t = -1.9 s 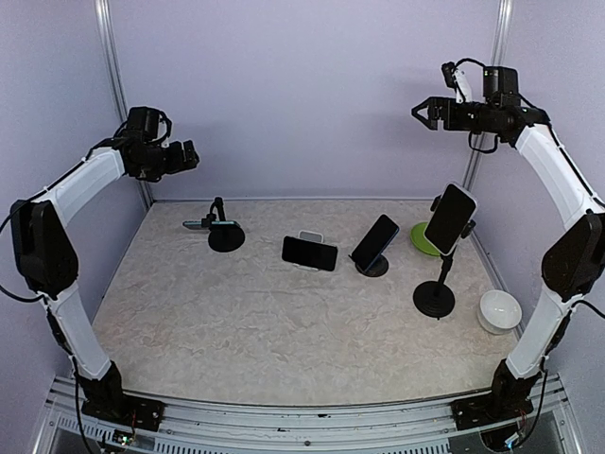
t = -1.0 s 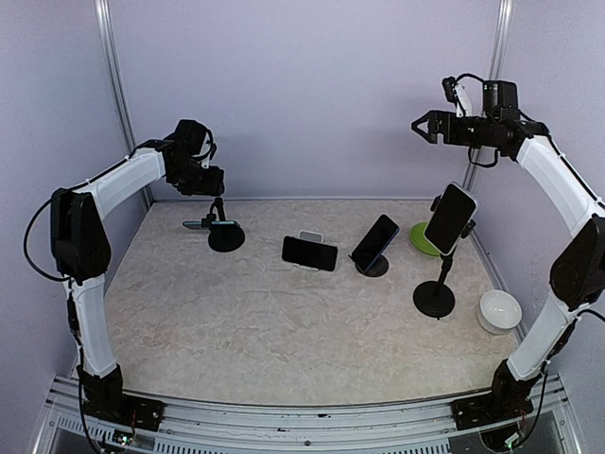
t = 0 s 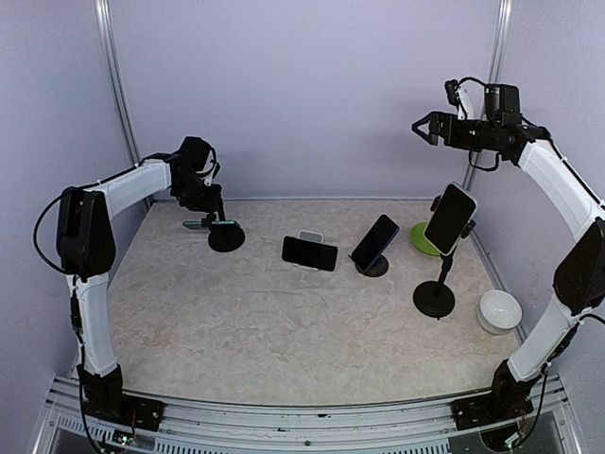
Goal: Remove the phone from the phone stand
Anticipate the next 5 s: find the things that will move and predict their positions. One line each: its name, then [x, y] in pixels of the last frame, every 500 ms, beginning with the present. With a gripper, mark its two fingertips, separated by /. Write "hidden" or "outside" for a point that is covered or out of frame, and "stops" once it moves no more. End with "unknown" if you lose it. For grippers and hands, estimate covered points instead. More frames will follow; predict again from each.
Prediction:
teal-edged black phone: [210, 224] [210, 224] [198, 224] [203, 229] [211, 226] [212, 215] [216, 222] [222, 223] [226, 233] [231, 250] [230, 263]
black round-base phone stand: [223, 227] [223, 227] [213, 227] [224, 227] [234, 222] [238, 209] [243, 214] [251, 214] [260, 212] [265, 216] [265, 228]
robot's left gripper: [209, 208]/[217, 209] [214, 209]/[215, 209] [203, 209]/[204, 209] [204, 206]/[205, 205] [212, 204]/[213, 204] [210, 192]/[210, 191] [211, 192]/[212, 191] [220, 197]/[220, 196] [223, 207]/[224, 207] [233, 228]/[233, 227] [236, 244]/[237, 244]
robot's right gripper: [413, 127]/[438, 131] [416, 114]/[441, 117] [416, 102]/[441, 101] [369, 111]/[391, 100] [317, 178]/[341, 158] [289, 227]/[318, 212] [265, 229]/[296, 220] [257, 232]/[287, 223] [276, 223]/[302, 218] [288, 223]/[312, 215] [286, 225]/[311, 210]

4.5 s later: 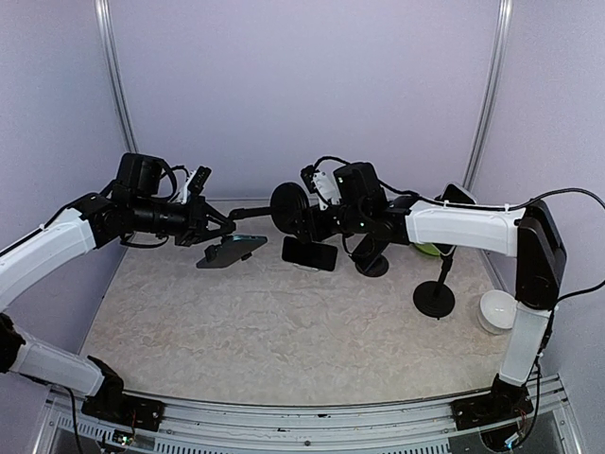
teal-edged black phone: [232, 252] [230, 265] [228, 273] [227, 281] [226, 288] [226, 288] [231, 274] [237, 213] [240, 198] stops
black round-base phone stand: [266, 217] [265, 229] [265, 245] [266, 261] [268, 271] [269, 275] [274, 271] [277, 229] [276, 219] stops
robot's left gripper: [233, 229]/[234, 228] [235, 244]/[236, 243] [227, 260]/[227, 260] [237, 263]/[237, 262] [236, 270]/[237, 270] [240, 272]/[241, 272] [201, 214]/[224, 191] [179, 206]/[186, 168] [217, 210]/[214, 169] [220, 212]/[216, 170] [233, 211]/[229, 171]
robot's right gripper: [289, 223]/[313, 215] [286, 226]/[311, 210] [295, 226]/[315, 194] [261, 256]/[266, 228] [252, 272]/[252, 258] [254, 276]/[254, 269] [261, 263]/[264, 257] [273, 204]/[278, 200] [271, 212]/[277, 208] [270, 207]/[275, 203] [268, 203]/[274, 199]

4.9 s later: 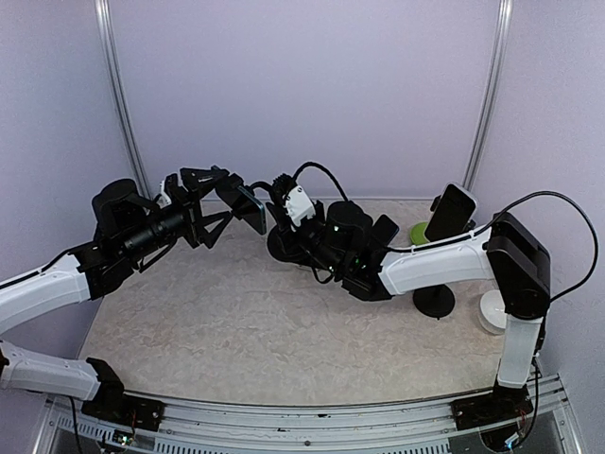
teal-edged black phone: [240, 201] [236, 192] [233, 187] [232, 187] [232, 186] [232, 198] [230, 210] [241, 230] [251, 248] [258, 261] [253, 271]
black round-base phone stand: [273, 219] [269, 214] [267, 211] [267, 211] [266, 209] [266, 223] [268, 238] [274, 257] [274, 275] [269, 293] [269, 300]
robot's left gripper: [231, 214]/[227, 173] [233, 196]/[223, 157] [239, 200]/[234, 162] [232, 197]/[227, 159] [231, 192]/[230, 158] [225, 196]/[240, 176] [223, 204]/[244, 198] [234, 222]/[260, 232] [242, 235]/[272, 251] [251, 249]/[281, 263] [244, 259]/[274, 274]
robot's right gripper: [268, 204]/[274, 200] [264, 192]/[271, 188] [264, 195]/[270, 191] [261, 196]/[267, 192] [261, 194]/[267, 191] [258, 210]/[263, 206] [256, 231]/[261, 226] [262, 253]/[266, 248] [263, 266]/[266, 261] [259, 301]/[272, 277] [269, 305]/[281, 283]

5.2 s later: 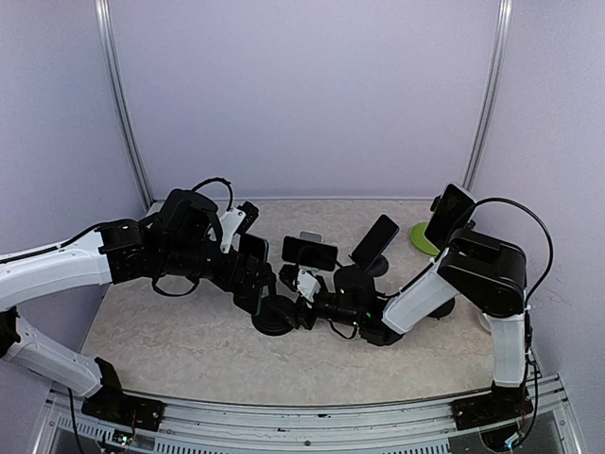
black round-base phone stand: [268, 302] [268, 302] [269, 300] [270, 294] [270, 287] stops
robot's left gripper: [242, 260]/[272, 277] [242, 260]/[271, 281] [240, 258]/[267, 285] [243, 253]/[273, 277] [241, 249]/[275, 267] [241, 243]/[276, 262] [221, 214]/[257, 224] [182, 210]/[216, 203] [179, 226]/[209, 215] [173, 225]/[202, 214] [175, 229]/[204, 219]
robot's right gripper: [269, 307]/[282, 283] [271, 310]/[280, 289] [272, 307]/[279, 292] [277, 295]/[285, 282] [283, 282]/[295, 264] [285, 285]/[301, 259] [289, 284]/[306, 263] [264, 263]/[285, 249] [253, 277]/[275, 270] [257, 275]/[272, 273] [261, 272]/[270, 271]

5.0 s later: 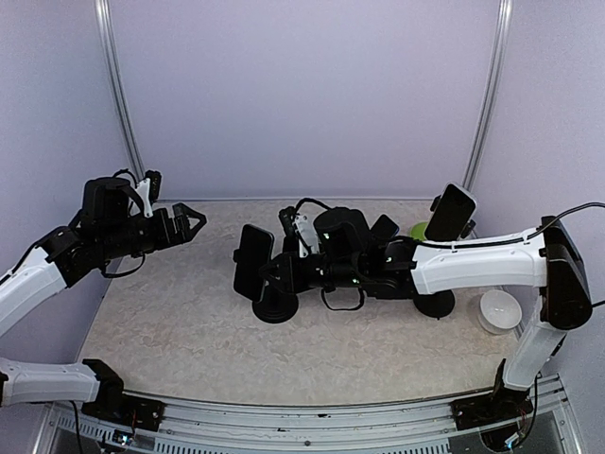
teal-edged black phone: [254, 263] [254, 262] [265, 254] [266, 253] [265, 253] [264, 253] [264, 254] [264, 255] [264, 256] [271, 256] [251, 237]
black round-base phone stand: [270, 287] [270, 287] [281, 279] stops
robot's left gripper: [175, 229]/[204, 219] [179, 234]/[206, 227] [201, 250]/[225, 256] [236, 265]/[261, 280] [252, 267]/[279, 286] [250, 264]/[277, 281] [253, 255]/[281, 272] [256, 256]/[276, 268] [258, 261]/[272, 273] [273, 265]/[286, 278] [249, 240]/[264, 250]
robot's right gripper: [260, 273]/[270, 271] [263, 270]/[271, 268] [274, 260]/[282, 259] [275, 260]/[282, 258] [273, 261]/[280, 260] [272, 260]/[279, 259] [271, 261]/[278, 260] [275, 260]/[282, 258] [283, 263]/[289, 262] [280, 259]/[286, 258] [280, 259]/[286, 257]

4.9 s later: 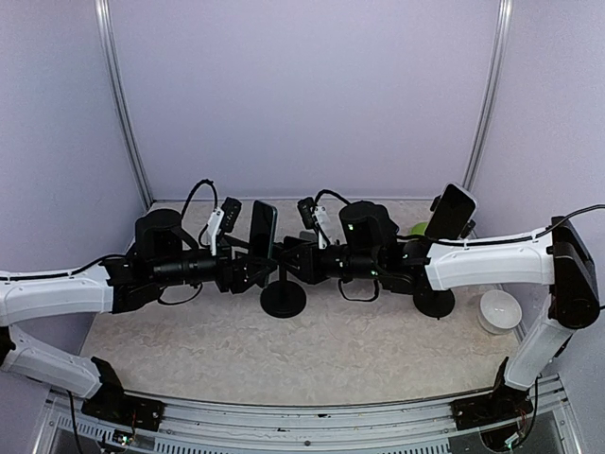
teal-edged black phone: [261, 243] [200, 206] [169, 233] [169, 264] [181, 280] [180, 300] [180, 307] [181, 314] stops
robot's left gripper: [261, 250]/[274, 263] [190, 208]/[210, 210] [156, 240]/[178, 238] [156, 275]/[178, 274] [173, 290]/[196, 288] [168, 312]/[192, 311] [168, 319]/[193, 318] [161, 323]/[195, 323] [174, 261]/[204, 259] [213, 227]/[233, 228] [235, 240]/[249, 244]
robot's right gripper: [280, 259]/[286, 257] [280, 260]/[286, 258] [277, 259]/[283, 257] [270, 259]/[277, 257] [268, 259]/[275, 257] stops

